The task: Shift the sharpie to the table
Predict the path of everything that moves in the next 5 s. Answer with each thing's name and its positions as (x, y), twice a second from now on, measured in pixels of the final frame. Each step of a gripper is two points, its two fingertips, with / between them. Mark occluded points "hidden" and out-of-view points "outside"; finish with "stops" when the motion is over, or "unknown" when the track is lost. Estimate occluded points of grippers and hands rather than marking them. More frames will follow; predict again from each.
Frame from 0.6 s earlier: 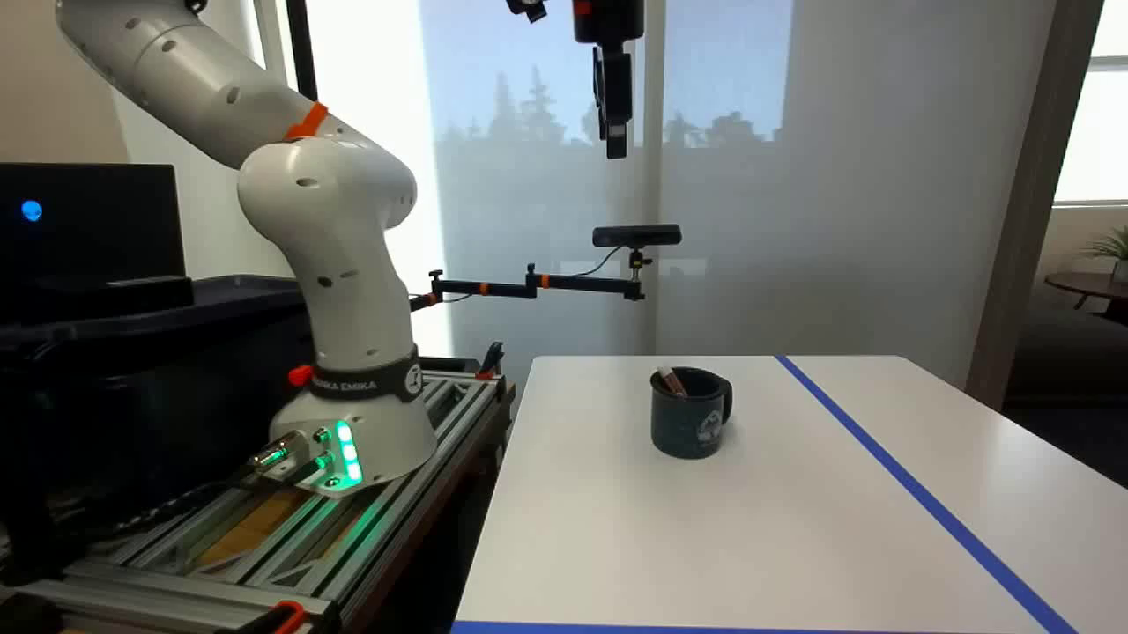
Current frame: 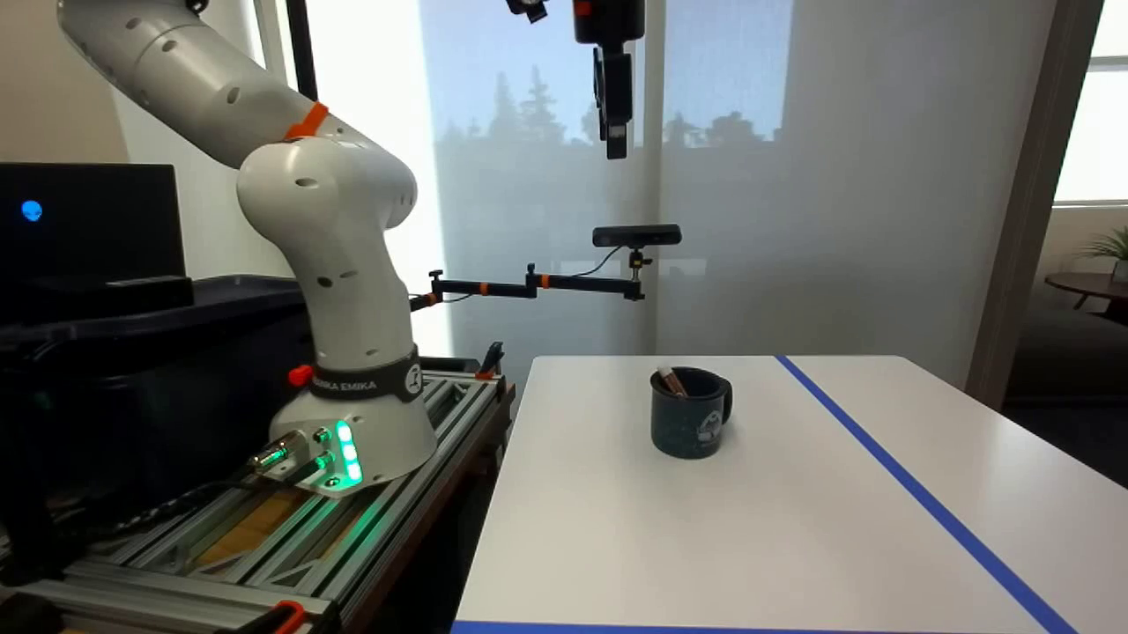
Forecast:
gripper: (617, 159)/(609, 143) (624, 201)/(623, 175) (664, 249)/(677, 213) (680, 292)/(702, 255) (686, 319)/(710, 286) (681, 340)/(694, 324) (673, 359)/(688, 343) (672, 368)/(679, 360) (670, 377)/(679, 368) (674, 378)/(681, 369) (675, 385)/(684, 374)

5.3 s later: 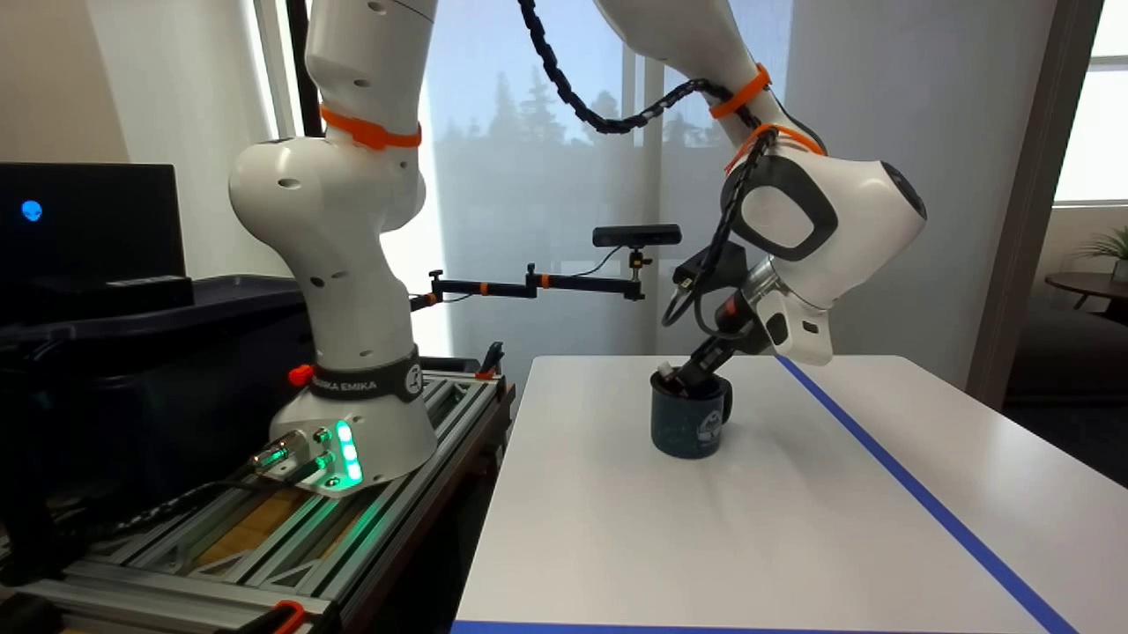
brown Expo marker: (687, 400) (687, 400) (687, 324) (754, 343) (787, 411) (782, 471) (777, 487) (772, 504) stops
gripper: (671, 391)/(681, 379) (670, 390)/(675, 384) (665, 320)/(671, 314) (732, 313)/(737, 307) (764, 416)/(770, 407) (754, 481)/(759, 471) (746, 500)/(750, 489) (740, 494)/(749, 461) (739, 396)/(733, 363) (746, 327)/(715, 305) (743, 327)/(711, 305)

